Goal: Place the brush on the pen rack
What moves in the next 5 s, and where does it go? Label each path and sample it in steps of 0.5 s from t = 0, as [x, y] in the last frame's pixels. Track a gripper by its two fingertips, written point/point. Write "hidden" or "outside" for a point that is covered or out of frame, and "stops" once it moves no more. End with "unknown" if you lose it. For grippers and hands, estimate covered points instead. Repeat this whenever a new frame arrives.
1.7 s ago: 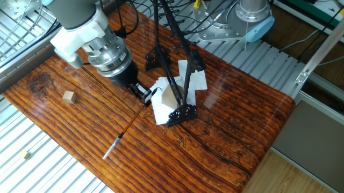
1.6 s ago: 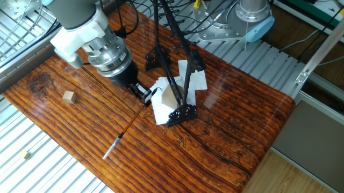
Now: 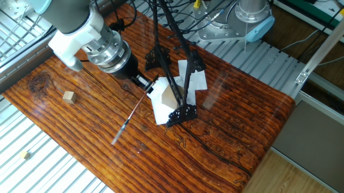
brown calligraphy brush with clear cap: [134, 110] [138, 108] [141, 106] [138, 107] [134, 107] [130, 106] [126, 106] [140, 114] [147, 118] [151, 118] [150, 117]
gripper: [150, 89]/[149, 89] [153, 83]/[153, 83] [154, 82]/[154, 82] [152, 85]/[152, 85] [150, 86]/[150, 86] [142, 82]/[142, 81] [137, 81]/[137, 81] [153, 92]/[152, 92] [161, 97]/[161, 97] [167, 96]/[167, 96] [165, 94]/[164, 94]

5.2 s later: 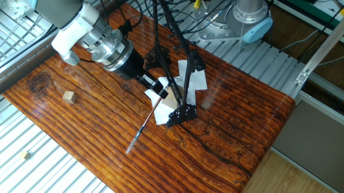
brown calligraphy brush with clear cap: [149, 116] [154, 115] [156, 114] [157, 112] [158, 109] [157, 108] [156, 108] [156, 107] [155, 106] [154, 106] [151, 109]
gripper: [164, 93]/[164, 93] [168, 92]/[168, 92] [171, 90]/[170, 90] [171, 88]/[171, 88] [172, 85]/[172, 85] [170, 83]/[170, 83] [169, 83]/[168, 83] [169, 83]/[169, 83] [168, 82]/[168, 82] [167, 83]/[167, 83] [166, 85]/[166, 85]

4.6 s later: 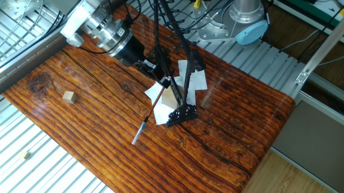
brown calligraphy brush with clear cap: [154, 107] [151, 110] [148, 113] [144, 118] [142, 123] [141, 126] [140, 128] [136, 131] [133, 135] [130, 142] [131, 146]
gripper: [167, 84]/[167, 84] [166, 86]/[166, 86] [164, 90]/[163, 90] [162, 92]/[162, 92] [159, 100]/[159, 100] [159, 102]/[159, 102] [158, 104]/[158, 104] [153, 111]/[153, 111] [153, 112]/[152, 112] [153, 116]/[153, 116] [153, 120]/[152, 120]

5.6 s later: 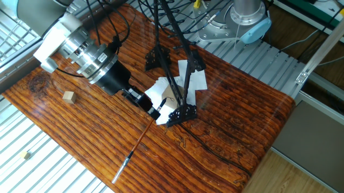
brown calligraphy brush with clear cap: [140, 140] [142, 139] [144, 135] [143, 135] [142, 137] [142, 137] [145, 131] [146, 124] [145, 124] stops
gripper: [156, 115]/[156, 115] [158, 114]/[158, 114] [160, 110]/[160, 110] [160, 108]/[159, 108] [156, 111]/[156, 111] [159, 111]/[159, 111] [163, 102]/[163, 102] [163, 96]/[163, 96] [161, 98]/[161, 98] [160, 99]/[160, 99] [159, 101]/[159, 101]

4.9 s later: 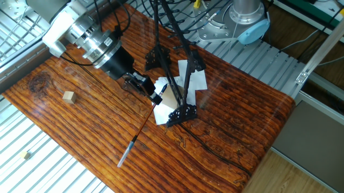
brown calligraphy brush with clear cap: [143, 125] [142, 128] [145, 127] [149, 124] [154, 119] [158, 115] [160, 111] [162, 109] [163, 107] [162, 104] [160, 101]
gripper: [159, 100]/[159, 100] [159, 102]/[159, 102] [160, 102]/[160, 102] [166, 95]/[166, 95] [170, 89]/[170, 89] [173, 84]/[173, 84] [175, 80]/[175, 80] [177, 77]/[177, 77] [177, 76]/[177, 76] [176, 74]/[176, 74] [174, 73]/[174, 73]

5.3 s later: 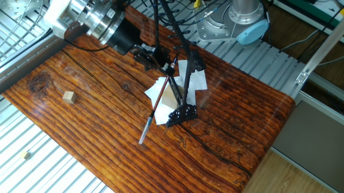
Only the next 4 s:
brown calligraphy brush with clear cap: [159, 99] [156, 97] [152, 95] [150, 95] [148, 94] [146, 93] [138, 102] [128, 113] [122, 120]
gripper: [172, 70]/[172, 70] [171, 68]/[171, 68] [165, 68]/[165, 68] [161, 68]/[161, 68] [160, 66]/[159, 66] [159, 64]/[159, 64] [155, 69]/[155, 69] [143, 88]/[143, 88] [138, 96]/[138, 95]

